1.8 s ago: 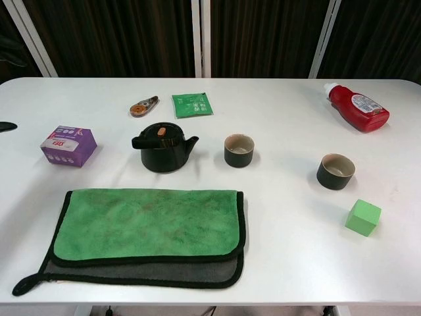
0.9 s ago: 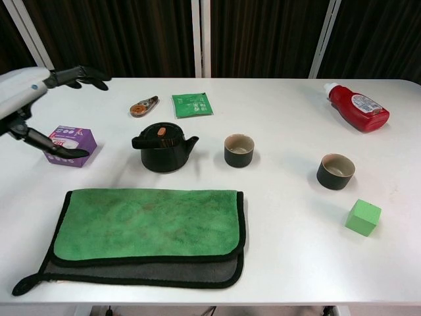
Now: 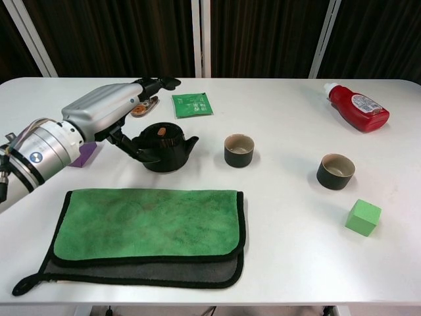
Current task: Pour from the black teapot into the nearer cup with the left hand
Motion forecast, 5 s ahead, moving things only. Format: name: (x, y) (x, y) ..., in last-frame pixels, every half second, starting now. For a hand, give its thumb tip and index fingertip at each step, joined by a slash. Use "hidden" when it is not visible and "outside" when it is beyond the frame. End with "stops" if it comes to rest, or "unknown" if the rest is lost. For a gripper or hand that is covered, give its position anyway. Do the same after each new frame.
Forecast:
left robot hand: (160, 160)/(175, 88) (158, 140)/(175, 70) (154, 126)/(176, 66) (154, 115)/(176, 63) (155, 113)/(174, 65) (156, 118)/(178, 75) (175, 99)/(175, 86) (190, 86)/(173, 97) (194, 102)/(171, 112) (198, 112)/(166, 122) (197, 117)/(159, 121)

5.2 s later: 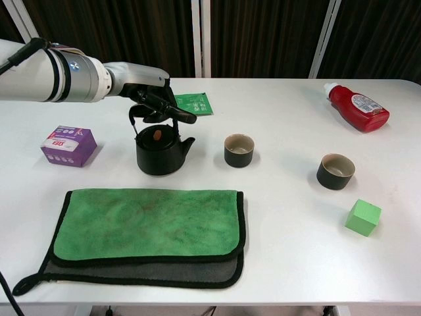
black teapot: (160, 144) (159, 145) (155, 133) (166, 122) (164, 117) (166, 113) (162, 109) (166, 108) (182, 111) (198, 112) (208, 112)
left robot hand: (195, 120)/(157, 120) (192, 126)/(156, 116) (193, 114)/(155, 103) (187, 109)/(159, 87) (199, 88)/(160, 81) (193, 74)/(162, 77) (187, 75)/(158, 74) (194, 81)/(165, 75) (212, 86)/(183, 78) (231, 90)/(202, 81) (243, 93)/(215, 84)

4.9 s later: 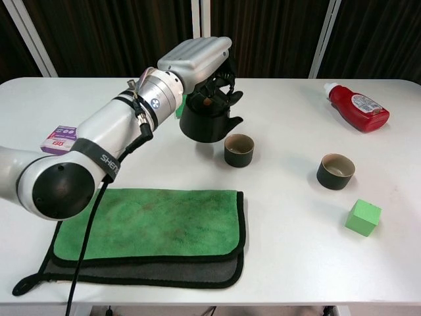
left robot hand: (242, 93)/(214, 84) (246, 94)/(218, 84) (248, 94)/(221, 84) (248, 95)/(223, 84) (249, 96)/(225, 85) (250, 96)/(226, 86) (248, 97)/(224, 87) (246, 98)/(223, 87) (244, 98)/(221, 88) stops

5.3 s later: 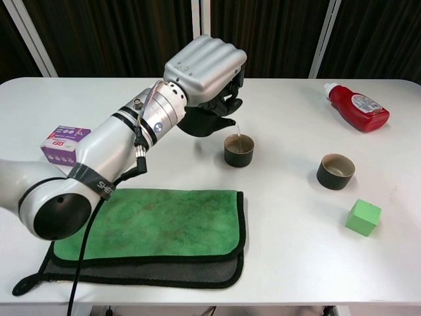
black teapot: (205, 109) (205, 110) (199, 107) (177, 109) (151, 124) (147, 132) (148, 137) (149, 139) stops
left robot hand: (241, 101)/(218, 90) (242, 99)/(216, 89) (231, 86)/(204, 78) (201, 79)/(174, 75) (173, 95)/(147, 93) (170, 107)/(144, 104) (171, 115)/(145, 108) (176, 122)/(147, 111) (183, 125)/(149, 113) (188, 117)/(153, 115) (188, 113)/(158, 113)

